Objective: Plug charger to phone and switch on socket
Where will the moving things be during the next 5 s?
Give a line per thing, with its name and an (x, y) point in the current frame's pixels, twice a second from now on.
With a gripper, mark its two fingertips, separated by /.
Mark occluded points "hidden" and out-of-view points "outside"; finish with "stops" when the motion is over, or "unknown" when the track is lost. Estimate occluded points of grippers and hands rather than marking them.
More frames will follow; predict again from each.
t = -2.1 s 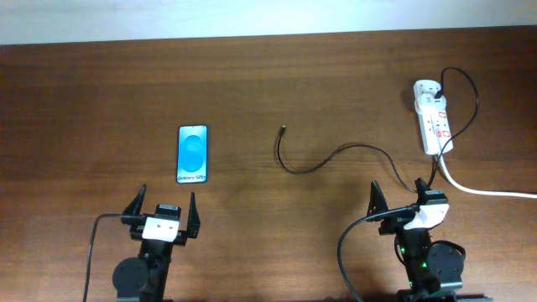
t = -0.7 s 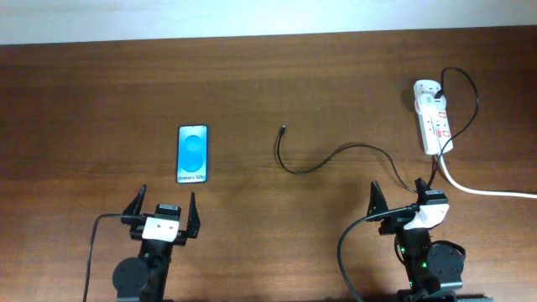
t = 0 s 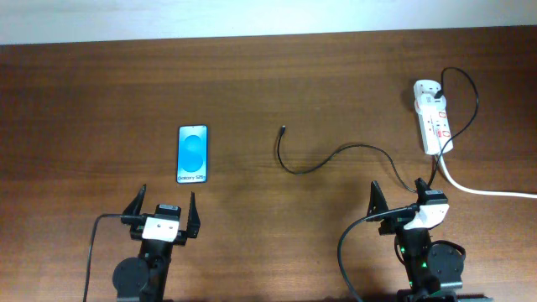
blue-screen smartphone: (192, 154) (192, 154) (192, 154) (192, 154) (192, 154) (192, 154) (192, 154) (192, 154) (193, 146) (224, 119) (251, 123)
robot's left gripper: (145, 188)/(191, 194) (141, 183)/(188, 188) (121, 124)/(174, 131) (165, 111)/(203, 112) (173, 145)/(208, 145) (177, 157)/(209, 158) (178, 156)/(212, 153) (180, 155)/(207, 154) (178, 147)/(206, 147) (214, 119)/(238, 112) (246, 134)/(259, 105)

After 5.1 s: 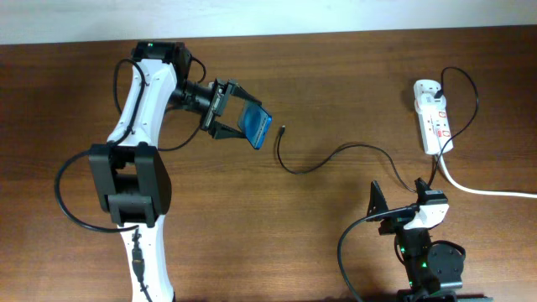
blue-screen smartphone: (254, 124) (240, 130) (226, 135) (228, 142) (255, 151) (271, 146) (284, 138) (319, 90) (320, 70) (279, 69) (218, 69)
robot's left gripper: (247, 134)/(260, 104) (250, 131)/(261, 100) (229, 146)/(244, 119) (220, 152)/(236, 129) (246, 161)/(264, 139) (251, 162)/(269, 139) (262, 150)/(292, 123) (306, 91)/(325, 69) (318, 63)/(321, 57) (313, 56)/(313, 55) (186, 63)/(186, 63)
robot's right gripper: (375, 183)/(417, 179) (375, 183)/(417, 179) (365, 158)/(402, 158) (280, 147)/(289, 159) (271, 152)/(278, 159) (273, 149)/(275, 151) (299, 136)/(299, 136) (337, 94)/(336, 94) (326, 79)/(326, 80) (324, 72)/(314, 101) (288, 97)/(321, 113)

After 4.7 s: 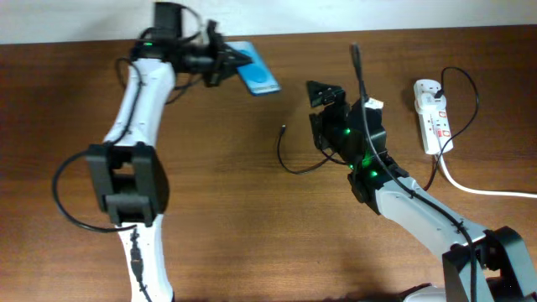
blue-screen smartphone: (253, 68) (195, 70) (196, 70) (196, 70) (206, 69) (233, 67) (253, 71) (254, 71) (253, 71) (252, 71) (243, 87)
black charger cable: (382, 151) (382, 151) (382, 151) (382, 151) (379, 151) (371, 152) (369, 152) (371, 151) (370, 150) (370, 150) (365, 156)
robot's left gripper: (257, 61)/(257, 60) (195, 63)/(195, 63) (195, 63)/(195, 62) (195, 62)/(195, 62) (201, 60)/(201, 60) (241, 58)/(241, 58) (257, 62)/(257, 62) (257, 62)/(257, 62) (262, 64)/(262, 64) (262, 64)/(262, 63) (243, 73)/(243, 73)
robot's right gripper: (309, 84)/(313, 113) (273, 121)/(307, 129) (278, 133)/(288, 136) (278, 135)/(285, 137) (280, 102)/(281, 102) (260, 138)/(261, 138) (260, 135)/(260, 135) (266, 132)/(266, 132) (266, 130)/(266, 130) (266, 125)/(267, 125) (267, 128)/(282, 127)

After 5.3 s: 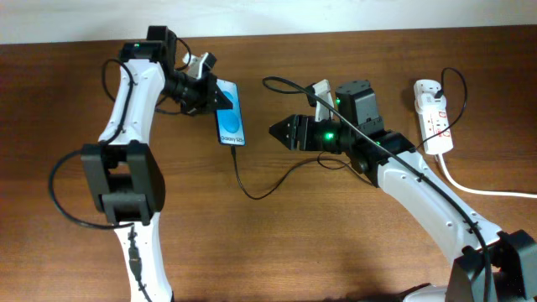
blue-screen smartphone: (229, 112) (238, 130) (236, 135) (235, 138) (224, 139) stops
robot's left gripper: (231, 106)/(231, 106) (241, 124)/(242, 124) (237, 129)/(237, 129) (233, 135)/(240, 132) (218, 139)/(231, 135) (206, 138)/(230, 133) (189, 57)/(219, 59) (195, 57)/(236, 63) stops
robot's right gripper: (272, 131)/(289, 131) (274, 133)/(291, 134) (275, 133)/(292, 134) (275, 133)/(293, 134) (275, 134)/(293, 134) (275, 134)/(293, 135) (382, 121)/(409, 129) (532, 114)/outside (466, 108)/(490, 127) (445, 110)/(469, 127) (443, 112)/(469, 129)

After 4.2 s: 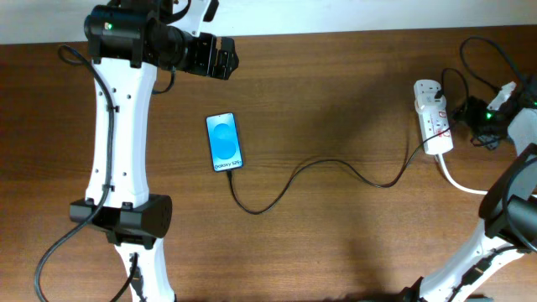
robot's right gripper: (454, 111)/(478, 129) (444, 111)/(469, 128) (444, 112)/(469, 130) (449, 109)/(476, 127) (446, 111)/(472, 129) (444, 111)/(470, 130) (442, 113)/(468, 131) (447, 109)/(473, 128) (445, 110)/(471, 128) (442, 115)/(470, 134) (455, 29)/(497, 40)

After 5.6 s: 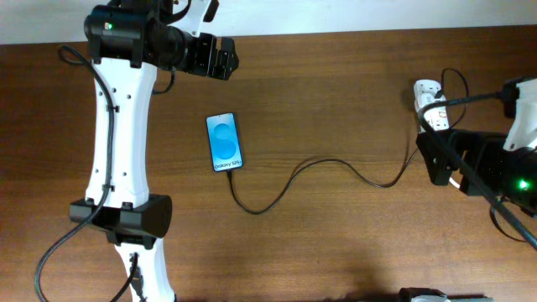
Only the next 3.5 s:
robot's left gripper: (195, 58)/(236, 64) (195, 57)/(236, 63) (195, 57)/(236, 63) (195, 57)/(236, 63) (181, 106)/(228, 117) (141, 162)/(189, 170) (147, 187)/(192, 195) (146, 187)/(191, 194)
robot's right gripper: (415, 146)/(472, 146) (383, 162)/(435, 148) (381, 176)/(432, 165) (367, 187)/(410, 177) stops

